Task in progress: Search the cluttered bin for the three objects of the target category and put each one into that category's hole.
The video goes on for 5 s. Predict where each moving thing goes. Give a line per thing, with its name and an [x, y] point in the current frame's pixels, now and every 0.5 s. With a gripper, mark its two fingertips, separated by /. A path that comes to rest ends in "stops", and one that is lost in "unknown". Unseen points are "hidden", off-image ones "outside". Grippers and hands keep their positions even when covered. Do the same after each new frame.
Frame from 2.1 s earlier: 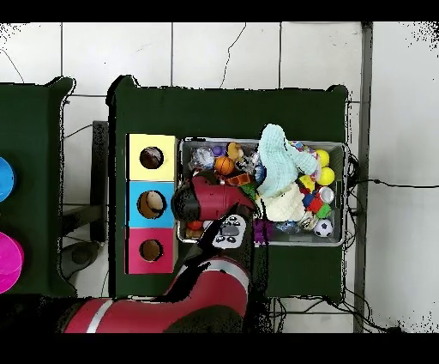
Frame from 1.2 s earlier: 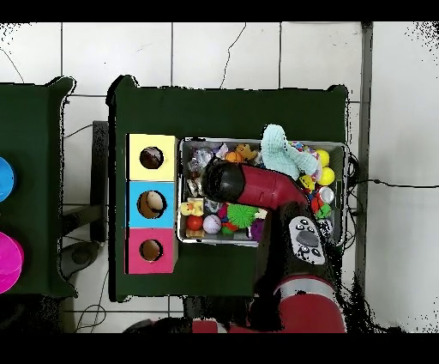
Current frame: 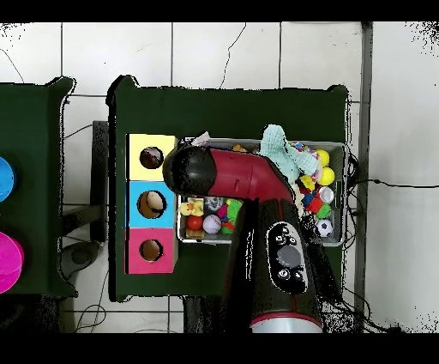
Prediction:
colourful patterned cloth: [198, 160] [174, 154] [152, 144] [150, 148] hidden hidden hidden hidden hidden hidden hidden
gripper: [202, 156]/[202, 156] [177, 153]/[177, 153] [155, 140]/[155, 140] [149, 144]/[149, 144] [151, 157]/[151, 157] [157, 157]/[157, 157] [163, 152]/[163, 152] [162, 149]/[162, 149] [158, 152]/[158, 152] [157, 158]/[157, 158] [158, 157]/[158, 157]

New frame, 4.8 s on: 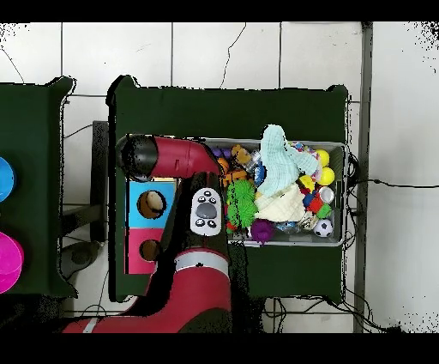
gripper: [158, 157]/[158, 157] [158, 151]/[158, 151] [159, 150]/[160, 150] [151, 154]/[162, 158] [151, 154]/[162, 159] [164, 152]/[164, 152] [168, 144]/[168, 144] [170, 135]/[170, 135] [161, 134]/[161, 134] [155, 140]/[155, 140] [156, 143]/[156, 143]

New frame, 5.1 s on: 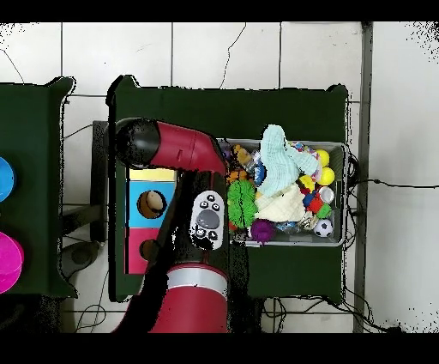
colourful patterned cloth: hidden [147, 170] [151, 167] hidden hidden [152, 161] stops
gripper: [156, 143]/[156, 143] [155, 164]/[155, 164] [159, 160]/[159, 160] [161, 152]/[161, 152] [158, 151]/[158, 151] [155, 160]/[155, 160] [162, 159]/[162, 159] [160, 151]/[160, 151] [153, 153]/[162, 157] [151, 153]/[162, 158] [164, 140]/[173, 143]

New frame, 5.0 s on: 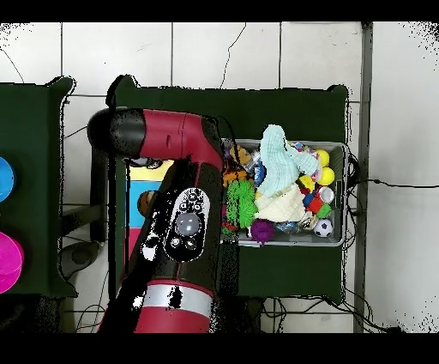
gripper: [170, 137]/[172, 138] [173, 130]/[173, 130] [162, 135]/[162, 135] [167, 147]/[167, 147] [163, 162]/[163, 162] [153, 165]/[153, 165] [154, 162]/[154, 162] [161, 150]/[161, 150] [161, 151]/[161, 151] [157, 149]/[157, 149] [158, 132]/[158, 132]

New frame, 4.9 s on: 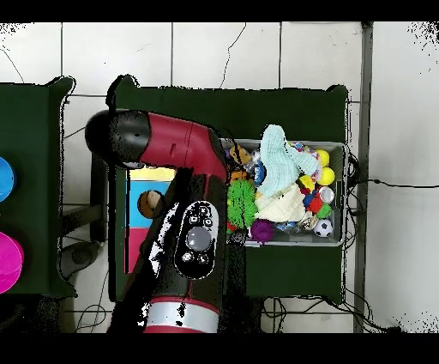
gripper: [155, 143]/[155, 143] [165, 127]/[165, 127] [203, 127]/[203, 127] [241, 121]/[241, 121] [277, 115]/[277, 115] [302, 110]/[302, 110] [291, 101]/[306, 107] [279, 96]/[294, 102] [279, 99]/[293, 104] [288, 105]/[302, 110] [290, 116]/[303, 122]

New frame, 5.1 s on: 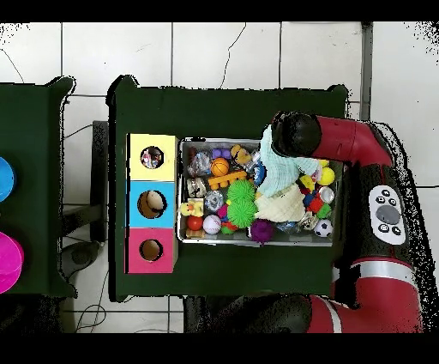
gripper: [287, 122]/[299, 127] [280, 131]/[292, 137] [280, 135]/[292, 140] [282, 134]/[295, 139] [282, 139]/[294, 144] [283, 144]/[296, 149] [286, 144]/[298, 149] [289, 141]/[302, 146] [294, 137]/[307, 142] [299, 131]/[312, 137] [297, 136]/[310, 141]

